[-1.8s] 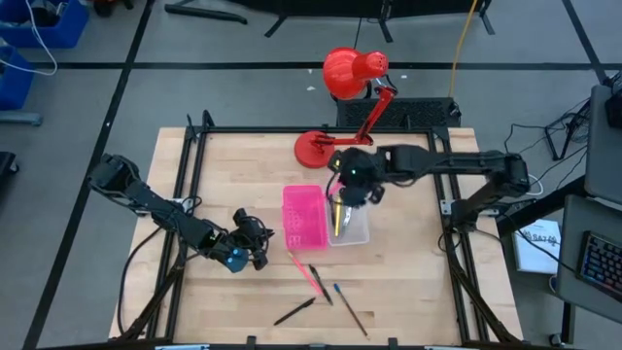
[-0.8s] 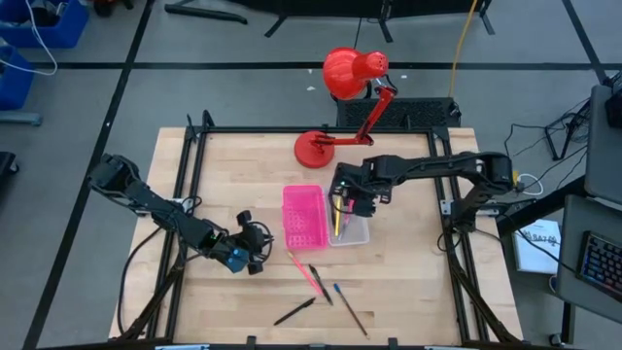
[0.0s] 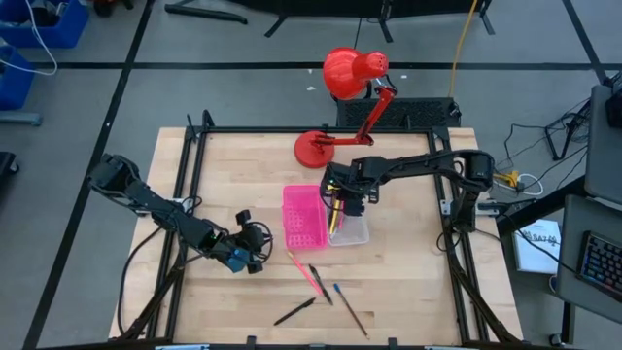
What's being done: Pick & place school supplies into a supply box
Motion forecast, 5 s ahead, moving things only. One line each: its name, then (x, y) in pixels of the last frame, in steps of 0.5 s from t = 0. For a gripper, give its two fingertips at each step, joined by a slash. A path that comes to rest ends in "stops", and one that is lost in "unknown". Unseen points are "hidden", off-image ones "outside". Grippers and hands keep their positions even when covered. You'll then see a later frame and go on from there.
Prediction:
brown pencil with blue eraser: (351, 311) (351, 311) (351, 311) (351, 311) (351, 311) (351, 311) (351, 311) (339, 308) hidden hidden (346, 249)
robot's right gripper: (344, 198)/(340, 198) (344, 186)/(340, 184) (347, 203)/(346, 202) (366, 235)/(366, 235) (356, 266)/(356, 266) (333, 293)/(333, 293) (338, 289)/(344, 279) (339, 292)/(345, 280) (344, 286)/(345, 281) (345, 287)/(345, 286) (325, 232)/(326, 231)

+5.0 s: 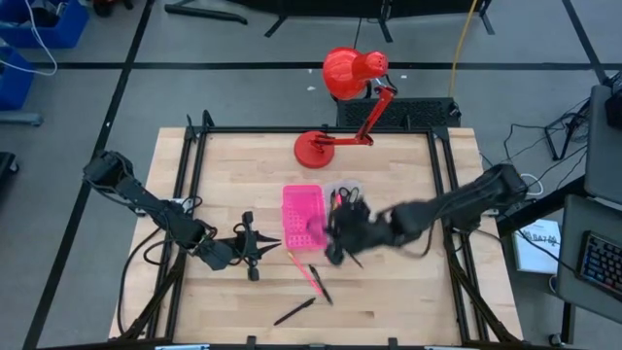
brown pencil with blue eraser: (346, 249) (342, 203) (349, 211) (351, 213) (353, 215) stops
robot's left gripper: (282, 241)/(282, 244) (281, 240)/(281, 244) (281, 240)/(281, 243) (281, 239)/(281, 242) (281, 239)/(281, 242) (281, 239)/(281, 241) (281, 235)/(281, 238) (282, 232)/(283, 235) (284, 231)/(285, 234) (294, 255)/(294, 258) (299, 271)/(288, 282)
robot's right gripper: (325, 232)/(326, 231) (329, 179)/(330, 179) (338, 186)/(339, 186) (345, 191)/(346, 190) (344, 190)/(350, 189) (342, 190)/(350, 185) (356, 192)/(356, 186) (371, 208)/(371, 208) (374, 210)/(374, 210) stops

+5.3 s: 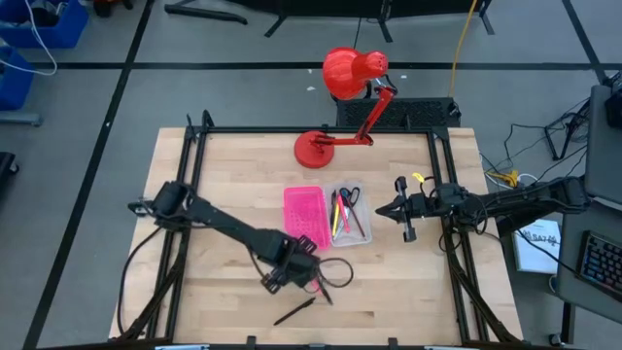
pink pencil: (305, 273) (305, 273) (305, 273) (305, 274) (302, 279) (323, 267) (339, 257) stops
robot's left gripper: (302, 265)/(291, 276) (303, 258)/(295, 266) (295, 248)/(286, 255) (296, 258)/(288, 265) (292, 262)/(290, 263) (305, 262)/(305, 262) (322, 248)/(322, 248) (320, 248)/(318, 250) (294, 240)/(294, 241) (274, 215)/(274, 217) (272, 211)/(273, 213)
robot's right gripper: (376, 211)/(376, 211) (375, 213)/(375, 213) (375, 213)/(375, 213) (375, 213)/(375, 213) (375, 213)/(375, 213) (375, 214)/(375, 214) (375, 214)/(375, 214) (375, 214)/(375, 214) (375, 218)/(375, 218) (352, 232)/(352, 232) (320, 263)/(320, 260)

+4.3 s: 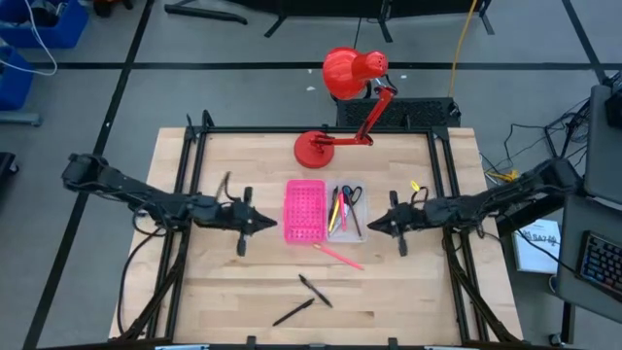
pink pencil: (339, 257) (339, 257) (339, 257) (338, 256) (336, 255) (333, 253) (348, 270) (341, 218) (345, 209) (348, 209) (351, 210)
robot's left gripper: (279, 224)/(279, 225) (273, 211)/(273, 213) (272, 218)/(272, 220) stops
robot's right gripper: (368, 225)/(368, 225) (333, 255)/(333, 255) (317, 256)/(319, 247) (325, 253)/(327, 245) (323, 255)/(324, 248) (328, 254)/(328, 254) (328, 269)/(329, 268) (328, 203)/(329, 202) (341, 187)/(341, 187) (345, 192)/(345, 192) (343, 193)/(347, 191)

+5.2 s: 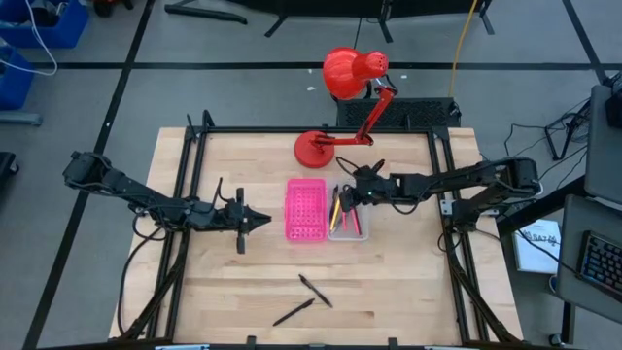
robot's left gripper: (272, 218)/(272, 220) (272, 217)/(272, 219) (270, 217)/(271, 219) (270, 221)/(270, 223) (269, 233)/(269, 234) (288, 259)/(288, 262) (307, 278)/(306, 281) (320, 284)/(312, 297) (330, 292)/(321, 305) (330, 295)/(321, 307) (321, 299)/(320, 301)
robot's right gripper: (341, 193)/(346, 191) (352, 229)/(351, 223) (354, 235)/(353, 231) stops

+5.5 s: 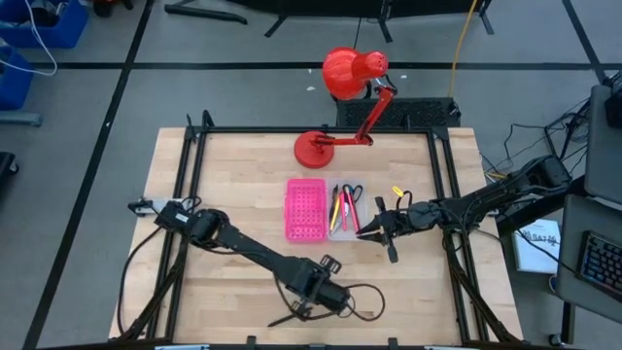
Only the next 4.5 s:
black pen with grip: hidden (313, 252) (329, 229) (342, 214) (345, 215) (348, 216) hidden hidden hidden hidden
robot's left gripper: (321, 289)/(320, 291) (312, 282)/(310, 283) (320, 250)/(319, 250) (336, 227)/(336, 227) (326, 229)/(326, 229) (302, 226)/(302, 226) (282, 232)/(282, 233) stops
robot's right gripper: (356, 236)/(356, 233) (356, 236)/(356, 233) (356, 234)/(356, 231) (360, 234)/(359, 231) (365, 229)/(365, 226) (355, 224)/(355, 223) (348, 215)/(348, 215) (348, 219)/(351, 212) (350, 219)/(353, 211) (349, 213)/(350, 212)

